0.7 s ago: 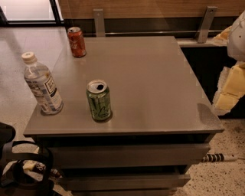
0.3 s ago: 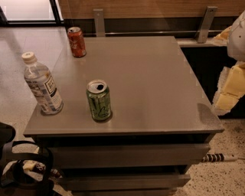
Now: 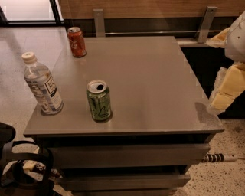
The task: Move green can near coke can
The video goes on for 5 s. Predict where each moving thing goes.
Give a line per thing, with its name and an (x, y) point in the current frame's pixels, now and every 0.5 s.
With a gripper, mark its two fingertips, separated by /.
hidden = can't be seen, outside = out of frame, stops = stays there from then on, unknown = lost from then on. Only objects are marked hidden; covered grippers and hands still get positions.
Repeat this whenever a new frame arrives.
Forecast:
white robot gripper with yellow fingers: (207, 43)/(210, 111) (188, 54)/(187, 113) (163, 56)/(160, 113) (142, 57)/(138, 112) (135, 61)/(128, 114) (123, 70)/(114, 121) (116, 76)/(107, 125) (110, 78)/(102, 126) (105, 83)/(97, 117) (101, 88)/(93, 109) (100, 88)/(92, 109)

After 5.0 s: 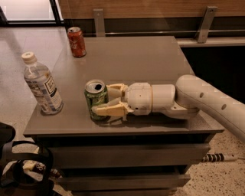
green soda can: (97, 101) (114, 88) (134, 73) (138, 63) (136, 52) (128, 43) (118, 42) (107, 41) (101, 41) (98, 42) (98, 45)
white robot gripper with yellow fingers: (100, 88)/(92, 109) (116, 78)/(109, 95) (136, 66)/(128, 78) (140, 55)/(133, 65) (136, 45)/(131, 55) (129, 37)/(123, 47) (118, 37)/(112, 46) (107, 36)/(102, 45) (101, 36)/(96, 45) (99, 37)/(93, 46) (98, 40)/(92, 49)

